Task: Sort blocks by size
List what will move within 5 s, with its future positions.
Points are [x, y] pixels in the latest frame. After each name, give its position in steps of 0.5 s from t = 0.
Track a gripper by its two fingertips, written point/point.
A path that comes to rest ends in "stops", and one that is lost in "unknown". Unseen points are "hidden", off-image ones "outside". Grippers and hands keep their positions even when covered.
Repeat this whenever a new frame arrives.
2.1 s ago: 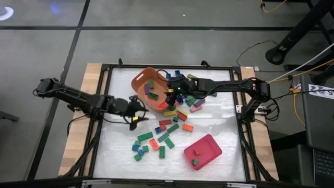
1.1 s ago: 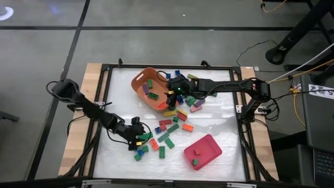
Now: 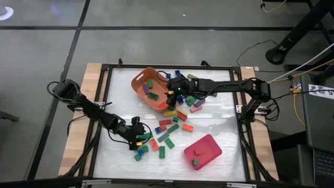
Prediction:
long green block: [145, 136] [145, 136] [145, 136] [145, 136] [145, 135] [147, 127] [150, 110] [151, 101] [152, 96] stops
robot's left gripper: [146, 132]/[146, 139] [147, 130]/[147, 137] [147, 131]/[147, 138] [147, 132]/[147, 139] [148, 132]/[148, 137] [149, 128]/[150, 131] [152, 102]/[153, 106] [150, 87]/[153, 92] stops
robot's right gripper: [165, 93]/[168, 86] [165, 93]/[168, 86] [165, 93]/[168, 86] [165, 93]/[168, 86] [165, 93]/[168, 86] [167, 98]/[169, 91] [171, 112]/[171, 105] [176, 123]/[175, 116] [185, 128]/[186, 121] [189, 129]/[191, 123] [187, 129]/[189, 123]

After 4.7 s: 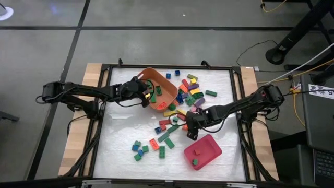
orange studded brick: [188, 127] hidden hidden hidden [162, 99] [162, 92] [163, 98] stops
orange studded brick: [154, 144] [154, 144] [154, 144] [154, 144] [154, 144] [154, 144] [154, 144] [154, 144] [154, 144] [154, 144] [154, 130]
robot's left gripper: [150, 86]/[153, 93] [150, 87]/[153, 93] [150, 87]/[153, 93] [151, 90]/[154, 96] [151, 104]/[152, 111] [149, 117]/[148, 125] [153, 129]/[150, 137] [158, 141]/[154, 148] [156, 142]/[151, 149] [156, 141]/[152, 147] [154, 140]/[152, 144]
robot's right gripper: [188, 129]/[190, 123] [186, 130]/[188, 123] [186, 129]/[188, 124] [173, 125]/[173, 120] [162, 100]/[163, 94] [161, 92]/[163, 86] [161, 93]/[163, 85] [164, 93]/[165, 85] [170, 93]/[172, 85] stops

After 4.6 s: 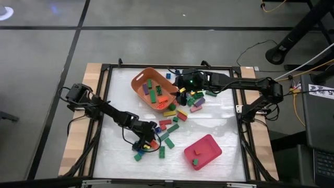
orange studded brick: [153, 144] [154, 127] [155, 110] [156, 96] stops
robot's left gripper: [155, 140]/[151, 146] [155, 140]/[153, 144] [158, 124]/[156, 128] [155, 91]/[156, 96] stops
robot's right gripper: [171, 93]/[172, 85] [171, 94]/[172, 86] [172, 110]/[172, 101] [181, 119]/[182, 110] [184, 114]/[188, 107] [184, 114]/[188, 107] [184, 114]/[187, 108] [183, 116]/[186, 109] [183, 115]/[185, 110] [182, 114]/[182, 113] [178, 111]/[178, 110]

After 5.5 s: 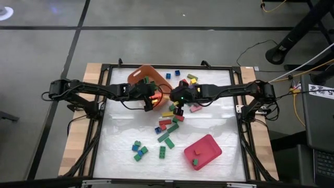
small green brick: [137, 144] [137, 144] [137, 144] [137, 144] [137, 144] [137, 144] [137, 144] [137, 144] [148, 137] [167, 134] [180, 141]
robot's left gripper: [156, 91]/[157, 98] [156, 93]/[158, 100] [155, 100]/[156, 108] [143, 128]/[141, 136] [142, 136]/[140, 143] [141, 139]/[139, 146] [141, 140]/[140, 146] [141, 142]/[140, 145] [150, 137]/[149, 140] [169, 131]/[168, 134] [190, 146]/[188, 150]
robot's right gripper: [171, 100]/[172, 98] [166, 92]/[166, 89] [165, 92]/[166, 87] [165, 95]/[166, 89] [167, 94]/[168, 88] [169, 93]/[171, 87] [170, 94]/[171, 87] [171, 94]/[172, 88] [178, 94]/[179, 87] [181, 95]/[182, 88] [183, 96]/[184, 89]

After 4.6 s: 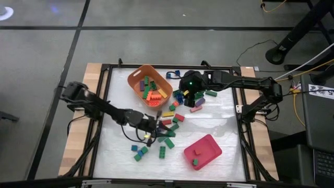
small green brick: [171, 134] [182, 143] [192, 152] [191, 155] stops
long purple block: [199, 102] hidden hidden hidden hidden hidden hidden hidden hidden [169, 88] [164, 91]
robot's left gripper: [172, 133]/[171, 136] [192, 148]/[191, 152] [195, 147]/[193, 154] [191, 132]/[189, 138] [180, 117]/[179, 123] [179, 117]/[178, 123] [179, 117]/[178, 123] [174, 111]/[173, 117] [156, 105]/[156, 111] [154, 104]/[154, 111] [139, 115]/[140, 121]
robot's right gripper: [181, 95]/[182, 88] [185, 96]/[186, 90] [198, 100]/[198, 93] [204, 105]/[203, 99] [200, 104]/[199, 98] [201, 106]/[199, 100] [201, 106]/[200, 101] [201, 104]/[200, 101] [184, 91]/[183, 88] [164, 88]/[163, 85] [161, 91]/[160, 85]

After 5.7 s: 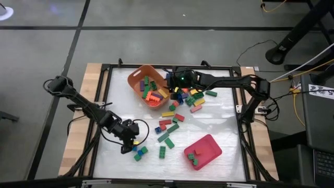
blue cube: [134, 148] [134, 148] [134, 148] [134, 148] [147, 138] [170, 130] [193, 145] [192, 149] stops
robot's left gripper: [136, 139]/[136, 145] [134, 141]/[134, 147] [135, 145]/[135, 151] [135, 145]/[134, 150] [139, 140]/[139, 144] [172, 130]/[171, 134] [195, 144]/[193, 149] [198, 148]/[195, 155] [176, 145]/[174, 153] [145, 146]/[148, 152] [145, 147]/[148, 153]
robot's right gripper: [164, 86]/[164, 80] [167, 87]/[168, 80] [167, 87]/[168, 80] [167, 87]/[168, 80] [180, 88]/[180, 82] [188, 90]/[188, 83] [190, 91]/[190, 84] [193, 93]/[194, 87] [195, 94]/[195, 88] stops

